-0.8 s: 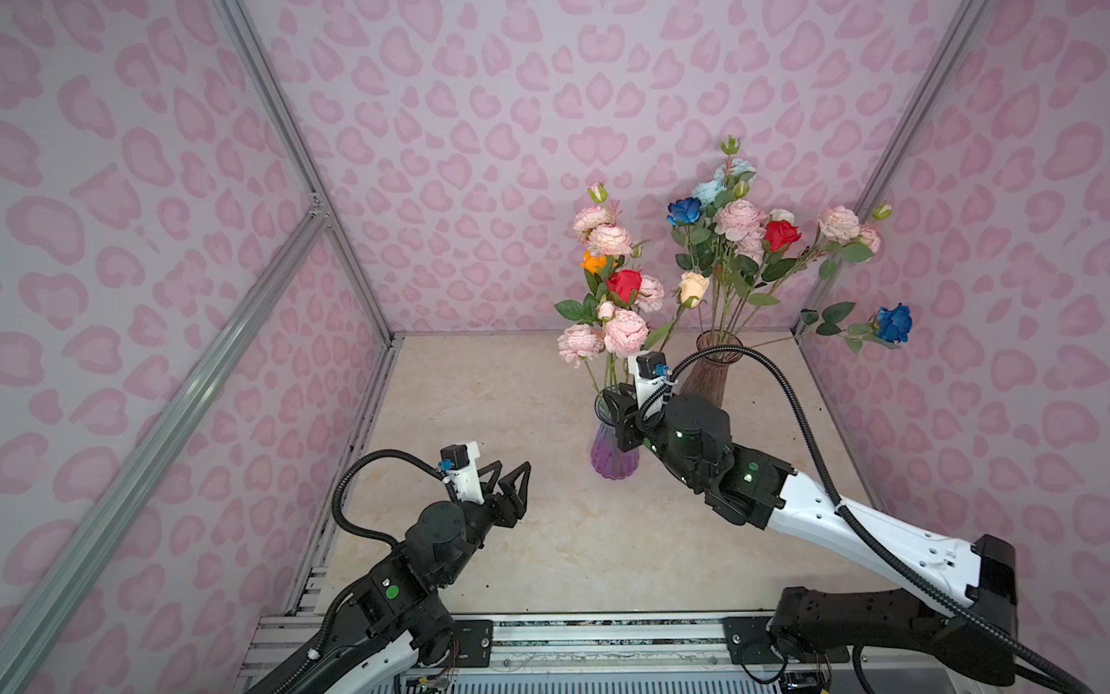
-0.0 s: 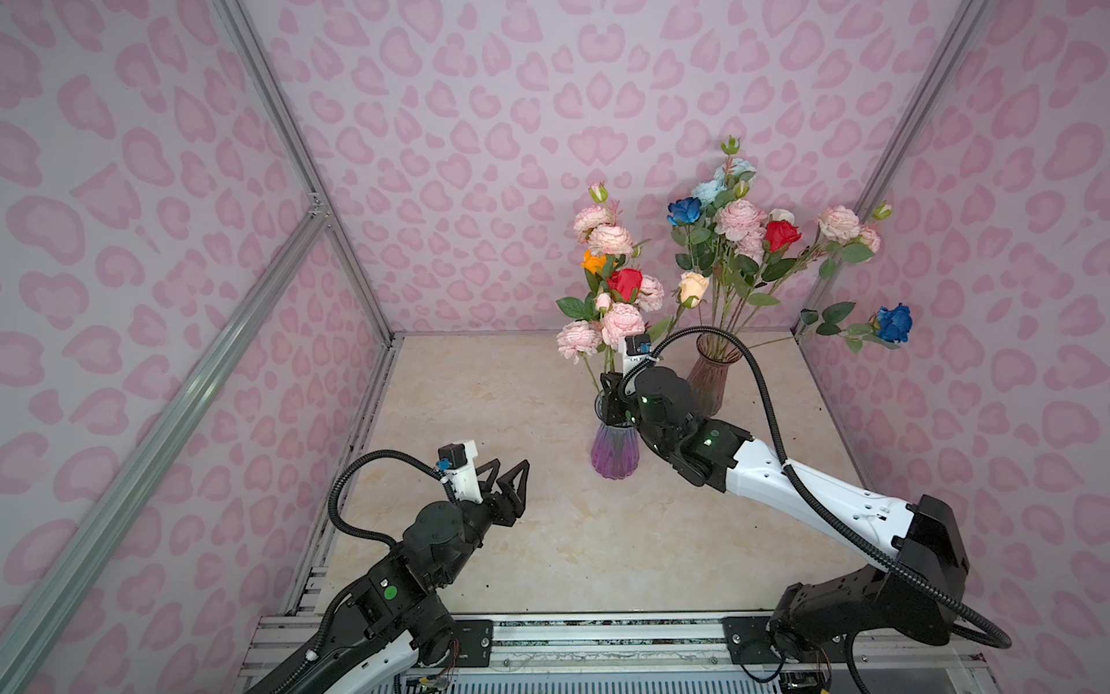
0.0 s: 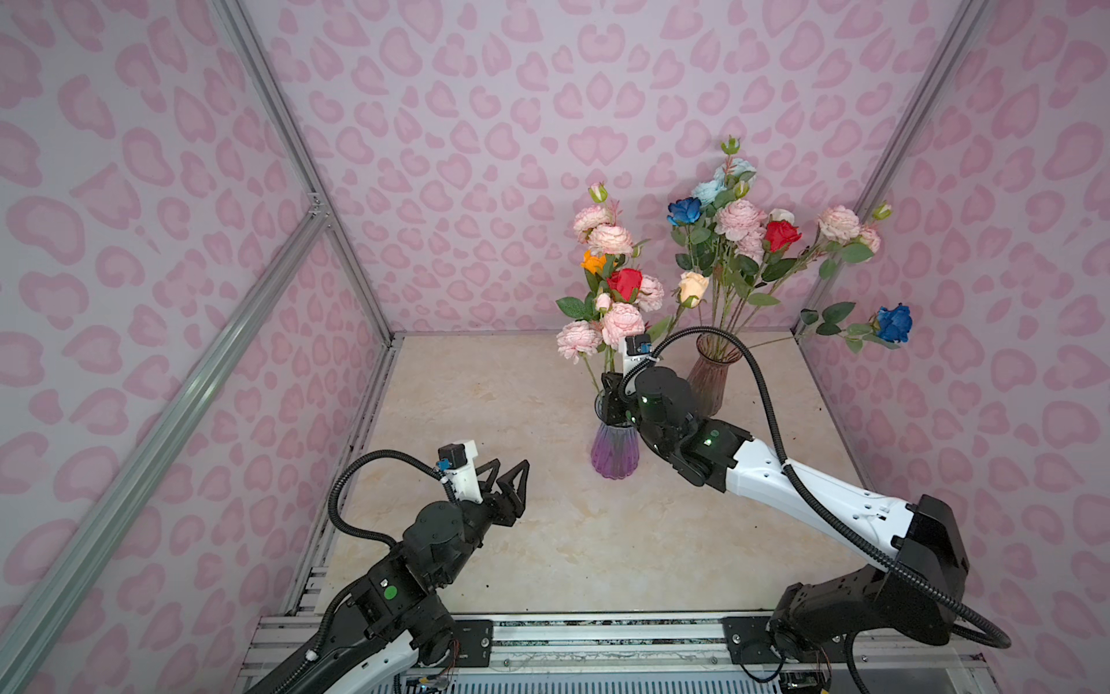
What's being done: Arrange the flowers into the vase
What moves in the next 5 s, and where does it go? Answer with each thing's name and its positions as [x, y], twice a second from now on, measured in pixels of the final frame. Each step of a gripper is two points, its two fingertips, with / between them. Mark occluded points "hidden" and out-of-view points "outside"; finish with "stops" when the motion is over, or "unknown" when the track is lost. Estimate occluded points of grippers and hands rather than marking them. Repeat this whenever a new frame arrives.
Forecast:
robot's left gripper: [500, 461]/[527, 463] [500, 462]/[528, 464] [496, 447]/[526, 450] [467, 432]/[517, 430] [463, 431]/[514, 424] [437, 443]/[486, 437] [413, 445]/[459, 437] [426, 422]/[468, 418] stops
robot's right gripper: [602, 376]/[606, 376] [605, 385]/[606, 385] [602, 400]/[616, 394] [678, 432]/[730, 414] [725, 419]/[781, 422] [702, 438]/[752, 427] [689, 434]/[736, 421] [689, 435]/[736, 422] [706, 440]/[752, 431] [718, 427]/[764, 424] [746, 418]/[791, 428]

